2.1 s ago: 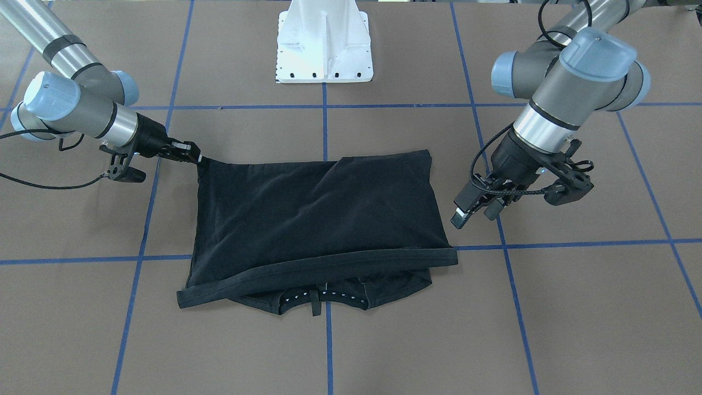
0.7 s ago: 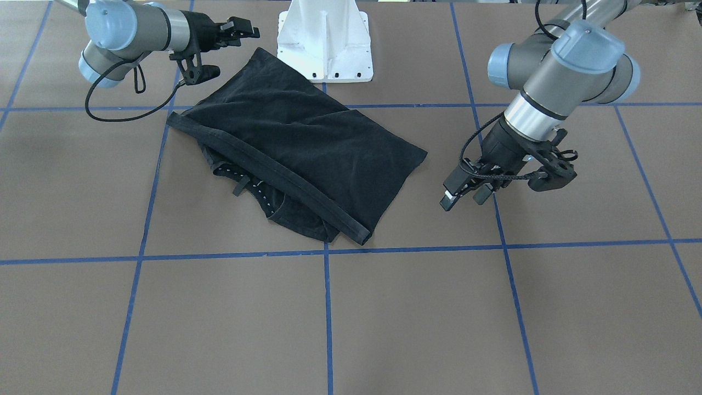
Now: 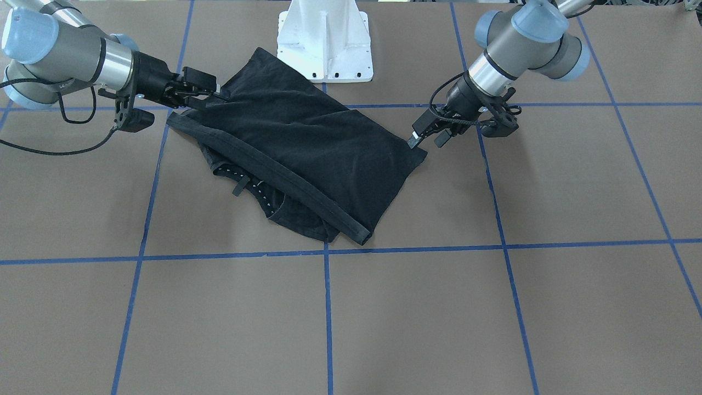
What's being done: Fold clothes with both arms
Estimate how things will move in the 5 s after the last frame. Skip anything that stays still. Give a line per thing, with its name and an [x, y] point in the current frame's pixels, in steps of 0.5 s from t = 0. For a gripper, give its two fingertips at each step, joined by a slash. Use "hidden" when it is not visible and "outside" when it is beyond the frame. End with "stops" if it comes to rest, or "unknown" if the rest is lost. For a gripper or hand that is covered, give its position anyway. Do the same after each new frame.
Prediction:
black folded shirt: [298, 149] [298, 149] [298, 149] [298, 149] [298, 149] [300, 153] [307, 168] [315, 183] [321, 207] [327, 225] [329, 228]
robot's left gripper: [436, 147]/[410, 148] [439, 145]/[417, 147] [430, 154]/[408, 157] [423, 153]/[401, 155] [416, 156]/[403, 157] [408, 154]/[408, 154] [420, 182]/[420, 182] [421, 248]/[421, 248] [414, 289]/[413, 289] [401, 317]/[401, 318] [405, 326]/[401, 327]
robot's right gripper: [230, 95]/[208, 105] [234, 102]/[211, 113] [236, 104]/[213, 115] [234, 106]/[211, 117] [233, 108]/[210, 118] [233, 109]/[210, 119] [231, 110]/[208, 120] [229, 108]/[207, 119] [228, 109]/[205, 120] stops

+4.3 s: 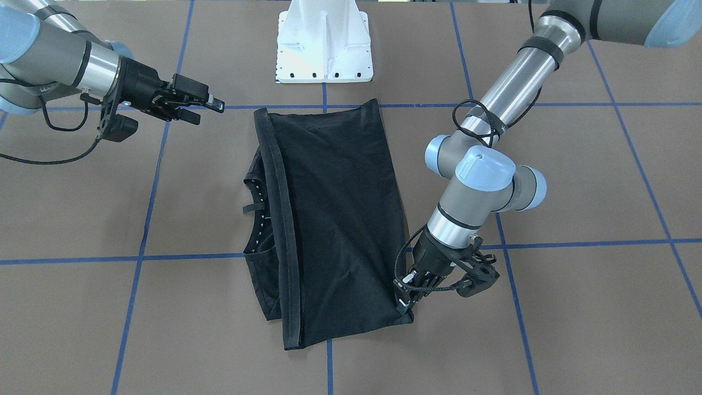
robot's left gripper: [403, 311]/[402, 312] [403, 325]/[403, 325] [425, 324]/[403, 329] [505, 289]/[473, 289] [564, 260]/[534, 255] [569, 250]/[540, 245] stops
robot's right gripper: [225, 110]/[202, 121] [223, 107]/[201, 120] [232, 118]/[209, 131] [257, 139]/[227, 154] [286, 147]/[250, 160] [299, 138]/[263, 146] [287, 132]/[253, 139] [284, 129]/[251, 135] [283, 129]/[250, 135] [277, 133]/[243, 139] [265, 141]/[230, 147]

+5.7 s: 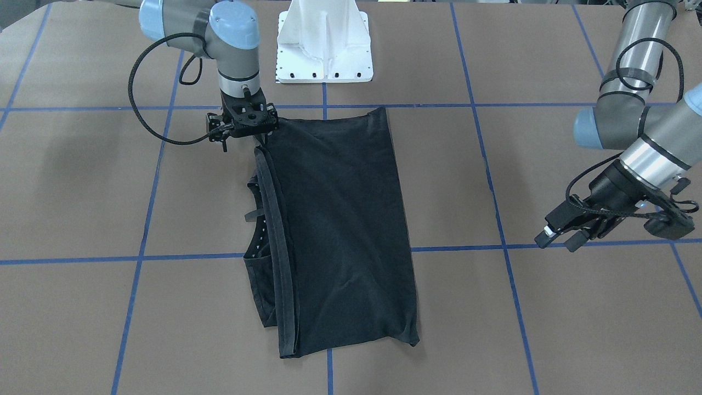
robot's right gripper: [261, 143]/[224, 150] [271, 140]/[236, 149] [267, 145]/[233, 153] [260, 152]/[224, 160] [240, 160]/[203, 167] [247, 158]/[209, 166] [277, 171]/[240, 180] [276, 173]/[241, 183] [273, 176]/[238, 186] [262, 183]/[227, 193] [241, 193]/[205, 203]

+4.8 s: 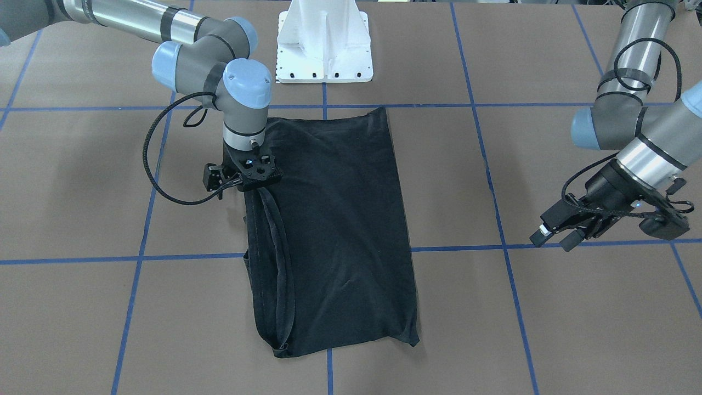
robot's right gripper: [249, 190]/[213, 200] [240, 193]/[203, 204] [267, 196]/[228, 210] [290, 223]/[251, 236] [282, 233]/[244, 246] [268, 238]/[230, 251] [226, 251]/[185, 266] [242, 254]/[199, 272] [268, 263]/[226, 282] [281, 269]/[242, 288] [286, 270]/[247, 288]

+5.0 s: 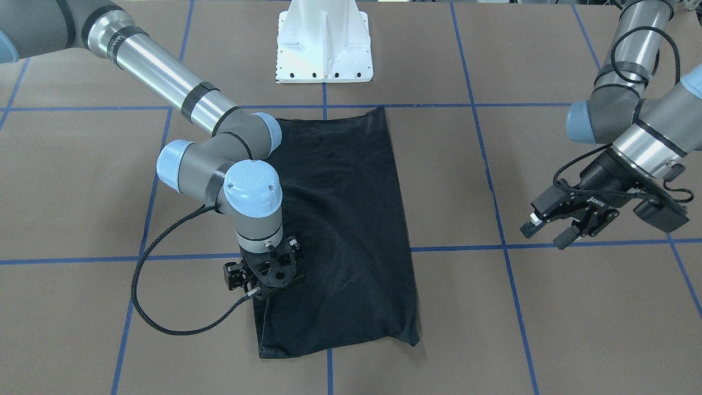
robot's left gripper: [555, 246]/[524, 235] [553, 247]/[522, 236] [551, 247]/[520, 235] [537, 236]/[507, 224] [470, 180]/[445, 169] [414, 140]/[394, 134] [395, 121]/[378, 116] [391, 117]/[373, 114] [384, 114]/[365, 111] stops
robot's right gripper: [285, 270]/[247, 288] [269, 276]/[230, 293] [258, 279]/[217, 296] [262, 271]/[221, 289] [244, 225]/[203, 242] [233, 174]/[194, 187] [241, 145]/[203, 155] [245, 139]/[207, 150] stops

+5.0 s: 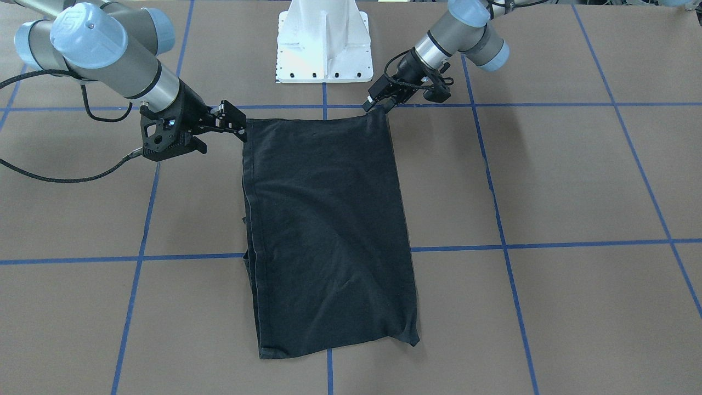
robot's right gripper: [245, 139]/[208, 150] [245, 139]/[208, 150] [245, 140]/[208, 150] [245, 140]/[208, 150] [271, 137]/[235, 143] [279, 132]/[243, 132] [277, 128]/[242, 127] stops

